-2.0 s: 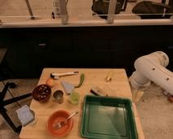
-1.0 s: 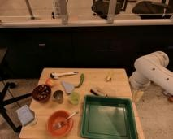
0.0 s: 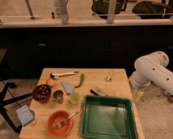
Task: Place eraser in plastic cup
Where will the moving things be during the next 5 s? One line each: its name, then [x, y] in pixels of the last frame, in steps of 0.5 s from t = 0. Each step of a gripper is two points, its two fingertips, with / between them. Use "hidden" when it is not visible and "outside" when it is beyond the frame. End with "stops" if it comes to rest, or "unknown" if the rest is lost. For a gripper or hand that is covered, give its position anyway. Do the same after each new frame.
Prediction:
robot's right gripper: [134, 101]/[129, 82] [129, 100]/[126, 81] [122, 98]/[123, 80] [118, 94]/[121, 78] [114, 92]/[121, 79] [113, 91]/[122, 79] [107, 92]/[117, 80] [105, 92]/[114, 80] [101, 92]/[109, 80] [97, 93]/[104, 81] [96, 94]/[103, 82]

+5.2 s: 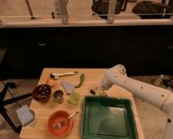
black and beige eraser: [99, 92] [99, 92] [99, 92] [99, 92] [98, 89] [94, 87] [91, 86] [90, 86] [84, 90] [78, 94] [73, 97]
robot's right gripper: [96, 95]/[103, 83] [96, 96]/[103, 84] [96, 97]/[103, 86] [99, 92]/[100, 90] [99, 88]/[100, 87] [94, 85]/[95, 84] [91, 86]/[91, 85] [91, 86]/[91, 85] [84, 87]/[84, 86] [75, 93]/[74, 92] [73, 95]/[72, 95]

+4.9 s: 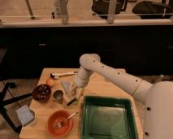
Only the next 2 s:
robot's right gripper: [73, 95]/[73, 94] [73, 95]/[72, 95] [74, 96]/[72, 94] [77, 99]/[69, 91] [79, 101]/[67, 89]

